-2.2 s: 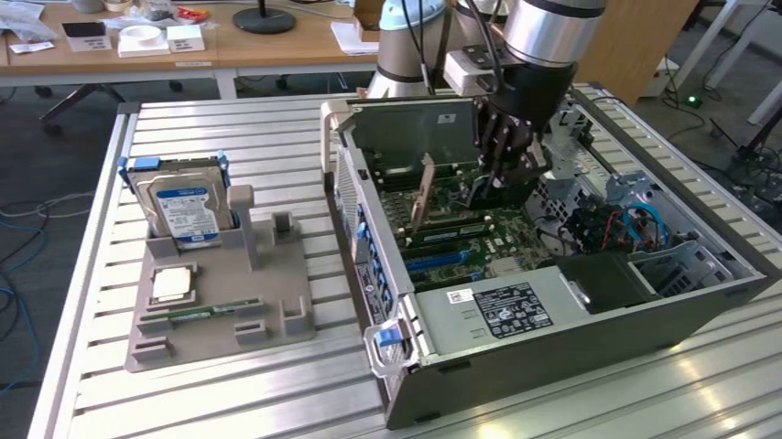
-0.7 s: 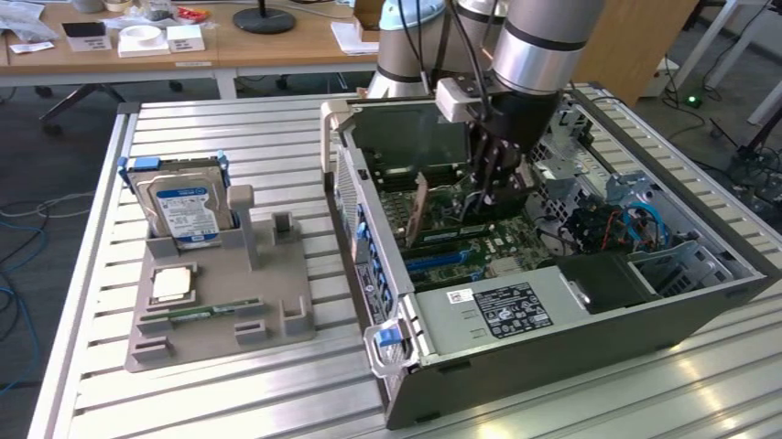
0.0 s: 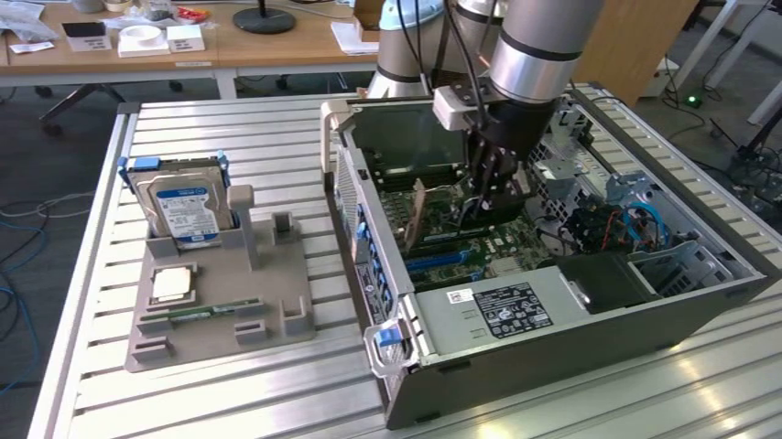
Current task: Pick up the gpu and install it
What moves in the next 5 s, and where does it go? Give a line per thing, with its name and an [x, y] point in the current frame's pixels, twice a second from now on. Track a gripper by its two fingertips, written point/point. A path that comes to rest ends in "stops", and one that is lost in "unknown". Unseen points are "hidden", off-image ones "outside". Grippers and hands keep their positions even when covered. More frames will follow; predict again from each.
graphics card: [466, 213] [463, 218] [461, 222] [459, 224] [458, 227] [456, 229] [454, 231] [452, 232] stops
gripper: [474, 206]/[480, 215] [471, 210]/[477, 219] [468, 215]/[473, 224] [465, 220]/[470, 228] [464, 221]/[469, 230] [462, 222]/[467, 230] [459, 224]/[464, 233] [456, 227]/[461, 236] stops

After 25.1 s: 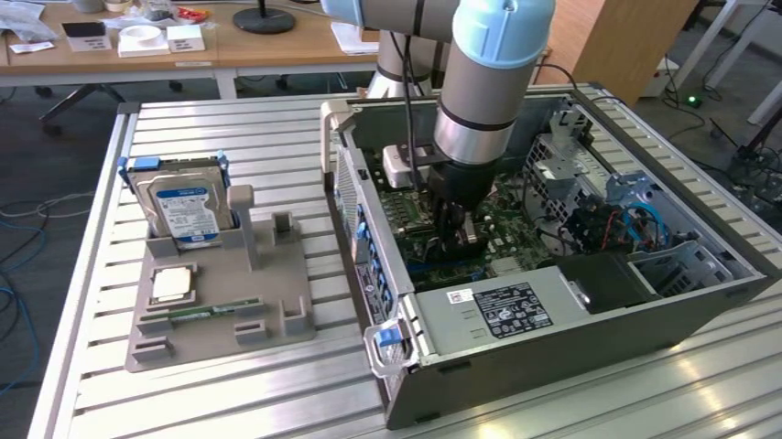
gripper: [438, 245]/[442, 254] [437, 244]/[442, 255] [436, 239]/[444, 259] [435, 234]/[446, 261] [437, 227]/[448, 254] [440, 217]/[452, 244] [442, 208]/[455, 236] [445, 201]/[457, 229] stops

